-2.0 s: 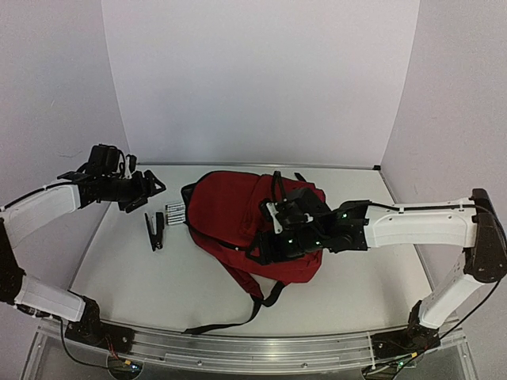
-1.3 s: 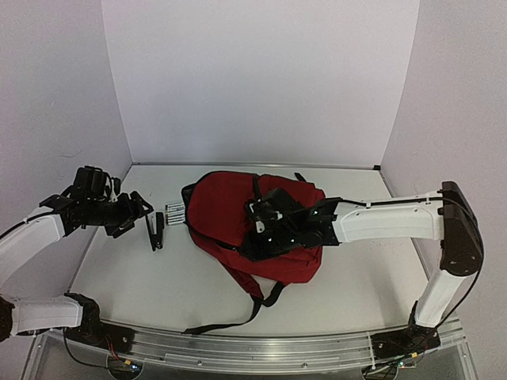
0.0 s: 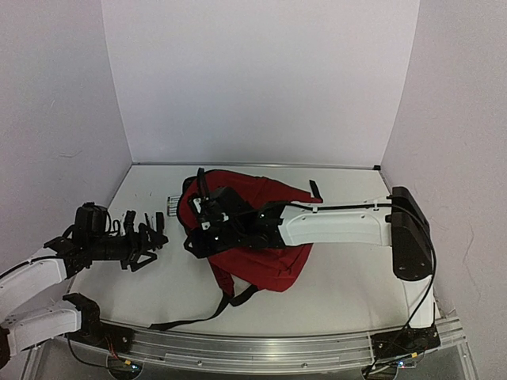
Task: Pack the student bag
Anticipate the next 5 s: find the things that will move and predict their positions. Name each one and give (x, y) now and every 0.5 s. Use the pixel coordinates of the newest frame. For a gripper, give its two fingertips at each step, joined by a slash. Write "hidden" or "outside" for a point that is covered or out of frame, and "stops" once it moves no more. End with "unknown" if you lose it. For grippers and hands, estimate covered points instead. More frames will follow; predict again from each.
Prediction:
left gripper: (168, 240)/(157, 257) (192, 242)/(178, 257) (200, 231)/(189, 242) (200, 232)/(192, 239) (200, 232)/(195, 237) (200, 235)/(197, 237) (200, 238)/(198, 240) (193, 239)/(192, 240) (188, 238)/(187, 240) (176, 226)/(174, 228) (167, 217)/(165, 218)
right gripper: (185, 245)/(198, 257) (207, 230)/(219, 246) (231, 221)/(242, 240) (228, 228)/(241, 246) (226, 235)/(240, 253) (227, 241)/(240, 260) (230, 242)/(241, 262) (228, 247)/(242, 267) (223, 254)/(232, 264) (231, 257)/(237, 262) (235, 256)/(242, 263)

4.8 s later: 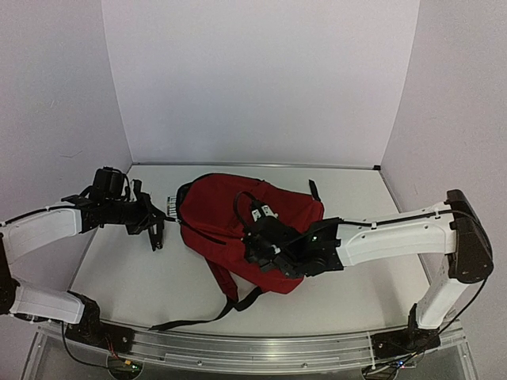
red backpack: (250, 232) (250, 233) (250, 234) (251, 236) (253, 239) (255, 243) (258, 246) (257, 247) (257, 247) (257, 247) (261, 249)
left gripper: (166, 216)/(165, 218) (168, 218)/(166, 219) (170, 219)/(168, 221) (170, 219)/(169, 220) (170, 216)/(169, 218) (170, 214)/(169, 216) (172, 216)/(170, 217) (177, 217)/(175, 219) (179, 218)/(177, 220) (178, 219)/(176, 221) (175, 223)/(173, 225)
right gripper: (245, 256)/(250, 262) (215, 255)/(226, 266) (186, 253)/(202, 270) (180, 258)/(198, 277) (195, 271)/(212, 285) (212, 285)/(226, 295) (220, 294)/(230, 305) (195, 274)/(208, 300) (179, 268)/(194, 297) (174, 275)/(192, 296) (203, 283)/(215, 296)

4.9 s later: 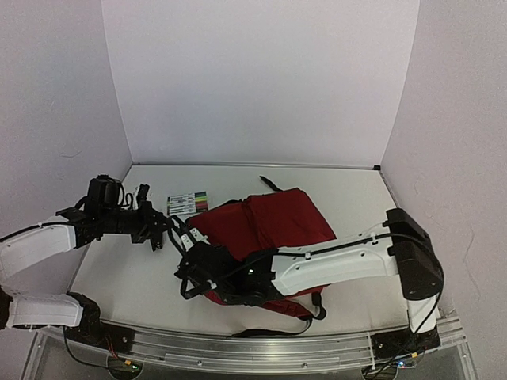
red backpack: (260, 249) (270, 253) (277, 255) (274, 256) (275, 256) (276, 257) (279, 259) (277, 265) (270, 271) (260, 266) (251, 262)
left gripper: (173, 222)/(172, 224) (182, 228)/(181, 230) (197, 229)/(196, 231) (204, 224)/(202, 226) (198, 227)/(196, 229) (194, 226)/(193, 228) (194, 230)/(192, 233) (199, 230)/(198, 233) (203, 226)/(202, 229) (199, 213)/(195, 220) (194, 201)/(187, 212)
right gripper: (200, 282)/(212, 293) (225, 294)/(239, 314) (249, 283)/(265, 312) (227, 292)/(250, 320) (191, 276)/(206, 305) (191, 279)/(202, 294) (211, 293)/(222, 305) (215, 308)/(228, 324) (209, 318)/(226, 340) (202, 306)/(218, 332) (201, 286)/(215, 316)

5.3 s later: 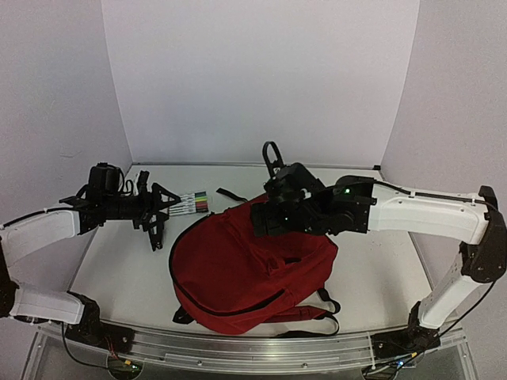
red backpack: (250, 264) (250, 264) (251, 264) (254, 256) (251, 253) stops
left gripper: (181, 199)/(169, 218) (177, 239)/(166, 260) (175, 264)/(173, 270) (201, 219)/(199, 222) (224, 187)/(218, 192) (212, 180)/(199, 191) (197, 197)/(181, 209) (193, 222)/(181, 232) (189, 239)/(185, 244) (186, 242)/(184, 244) (181, 242)/(179, 244)
right gripper: (251, 210)/(256, 234) (271, 206)/(275, 222) (284, 212)/(288, 217) (305, 225)/(308, 231) (296, 247)/(300, 255) (269, 240)/(283, 251) (246, 236)/(262, 249) (226, 250)/(237, 262) (217, 262)/(222, 270) (219, 265)/(222, 271) (242, 239)/(245, 244)

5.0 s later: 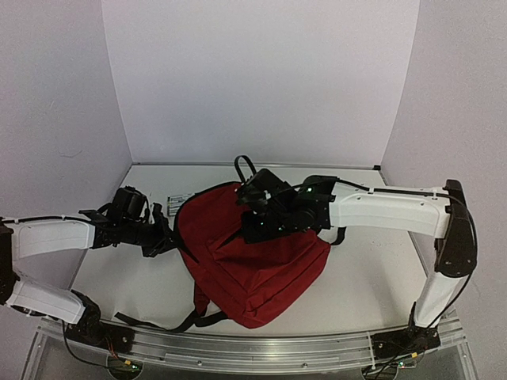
left gripper: (181, 241)/(179, 244) (185, 244)/(184, 247) (199, 252)/(197, 255) (212, 258)/(209, 261) (238, 231)/(230, 235) (264, 214)/(253, 220) (255, 219)/(251, 222) (247, 222)/(244, 225) (244, 226)/(242, 229) stops
right gripper: (243, 237)/(246, 242) (270, 215)/(273, 220) (267, 201)/(270, 206) (263, 190)/(266, 195) (284, 190)/(290, 198) (301, 212)/(313, 221) (300, 224)/(311, 231) (301, 218)/(307, 223) (298, 197)/(305, 204) (282, 190)/(292, 201) (261, 222)/(271, 234)

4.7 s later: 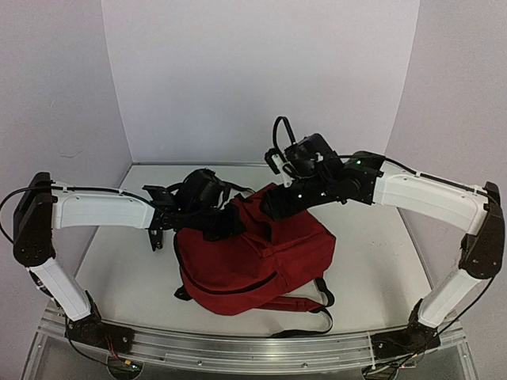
black stapler: (155, 231) (155, 231) (155, 231) (155, 231) (155, 231) (155, 231) (155, 231) (155, 231) (155, 231) (157, 230) (166, 220)
left gripper: (246, 229)/(243, 231) (246, 229)/(243, 231) (246, 229)/(243, 231) (251, 226)/(249, 228) (256, 216)/(248, 222) (266, 220)/(257, 228) (269, 216)/(257, 227) (228, 198)/(209, 213) (156, 228)/(125, 244) (166, 237)/(137, 247) (173, 230)/(152, 239)
right gripper: (261, 208)/(274, 220) (261, 232)/(269, 244) (261, 234)/(265, 239) (266, 206)/(269, 211) stops

